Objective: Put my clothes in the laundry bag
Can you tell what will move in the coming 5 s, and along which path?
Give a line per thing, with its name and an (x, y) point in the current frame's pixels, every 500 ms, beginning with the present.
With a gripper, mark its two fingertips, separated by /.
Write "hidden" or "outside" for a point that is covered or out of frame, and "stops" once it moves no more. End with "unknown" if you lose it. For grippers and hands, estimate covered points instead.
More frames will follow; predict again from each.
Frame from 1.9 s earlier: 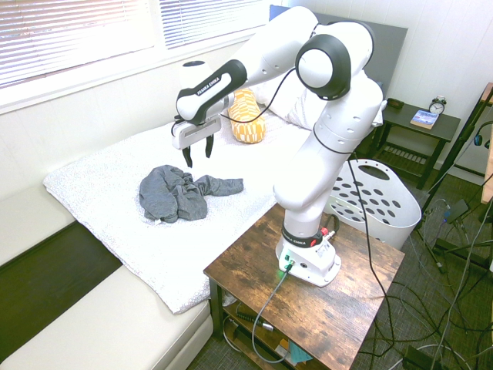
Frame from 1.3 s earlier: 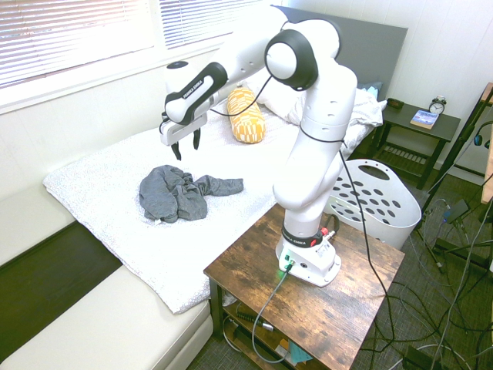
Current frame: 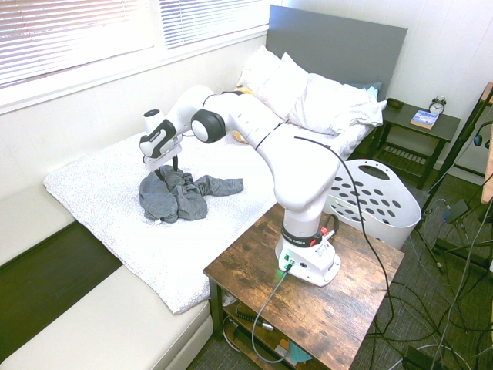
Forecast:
gray garment: (182, 193) (182, 193) (182, 193) (182, 194) (182, 194) (183, 192) (199, 184) (237, 169) (275, 155) (308, 159) (342, 162)
robot gripper: (163, 182)/(176, 172) (161, 186)/(174, 174) (163, 186)/(173, 175) (164, 183)/(169, 178) (165, 179)/(168, 176) (166, 163)/(169, 161) (188, 139)/(191, 137) (242, 112)/(245, 110) (297, 86)/(300, 83) (323, 97)/(326, 95) (350, 109)/(353, 107)

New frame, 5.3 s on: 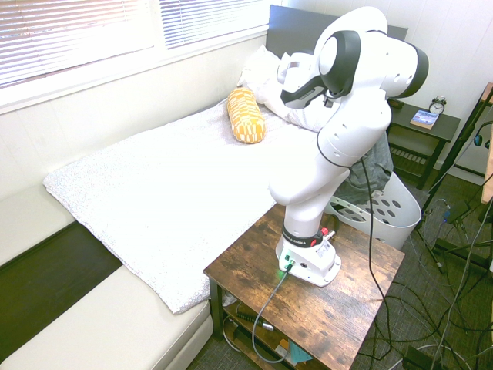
robot gripper: (368, 116)/(371, 115) (367, 125)/(370, 123) (359, 126)/(362, 124) (342, 133)/(345, 132) (323, 149)/(326, 148) (314, 163)/(318, 161) (314, 169)/(317, 168) (316, 173)/(319, 172) (318, 177)/(321, 175) (319, 171)/(322, 169) (321, 161)/(324, 159)

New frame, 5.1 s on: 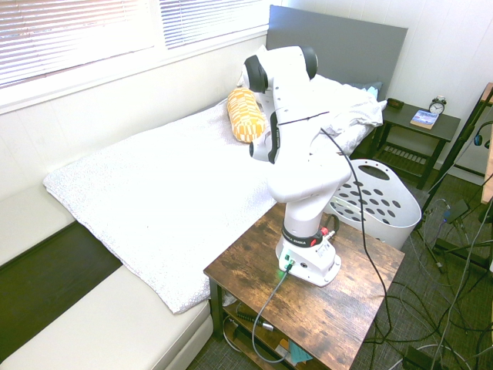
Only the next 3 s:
gray garment: hidden (329, 177) (348, 174) (345, 184) (340, 193) hidden hidden
robot gripper: (321, 158)/(324, 156) (328, 139)/(331, 137) (339, 141)/(342, 140) (332, 155)/(337, 153) (321, 167)/(332, 164) (306, 159)/(326, 153) (290, 135)/(310, 129)

